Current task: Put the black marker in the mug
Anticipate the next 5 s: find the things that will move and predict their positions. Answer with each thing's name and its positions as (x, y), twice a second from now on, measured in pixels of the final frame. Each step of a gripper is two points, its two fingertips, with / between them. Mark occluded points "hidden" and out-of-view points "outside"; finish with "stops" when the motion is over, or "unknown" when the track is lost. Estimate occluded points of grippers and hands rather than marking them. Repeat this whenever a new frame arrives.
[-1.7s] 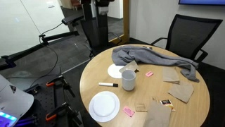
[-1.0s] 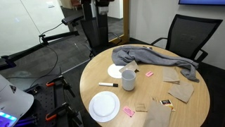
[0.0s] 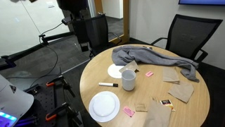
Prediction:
gripper: (86, 50)/(82, 38) (82, 55)/(84, 43) (86, 53)/(90, 42) (87, 62)/(92, 52) (92, 68)/(95, 58) (98, 73)/(100, 63) (101, 77)/(103, 67) (105, 81)/(107, 72) (109, 86)/(110, 76) (111, 87)/(112, 78) (112, 86)/(113, 81)

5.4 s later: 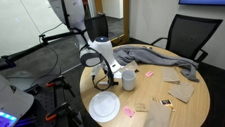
white marker with black cap: (109, 83) (108, 76) (106, 68) (102, 56) (101, 48) (103, 44) (108, 41) (114, 41) (116, 43) (118, 47) (120, 51)
gripper: (113, 85)/(113, 83) (114, 78)/(113, 76) (110, 69)/(110, 67) (108, 57)/(107, 55) (106, 43)/(105, 42) (106, 43)/(105, 42) (114, 40)/(113, 39) (119, 39)/(119, 38) (120, 41)/(121, 40) (120, 43)/(121, 42) (121, 49)/(123, 47)

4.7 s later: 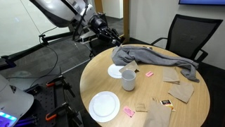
white marker with black cap: (118, 48) (121, 52) (125, 56) (128, 60) (130, 65) (129, 72) (129, 78) stops
gripper: (120, 45)/(122, 44) (122, 51)/(124, 49) (125, 55)/(127, 53) (129, 59)/(131, 58) (131, 64)/(133, 62) (131, 69)/(133, 68) (129, 72)/(135, 68) (127, 66)/(137, 60) (127, 50)/(138, 43) (119, 33)/(133, 26) (114, 24)/(129, 18)

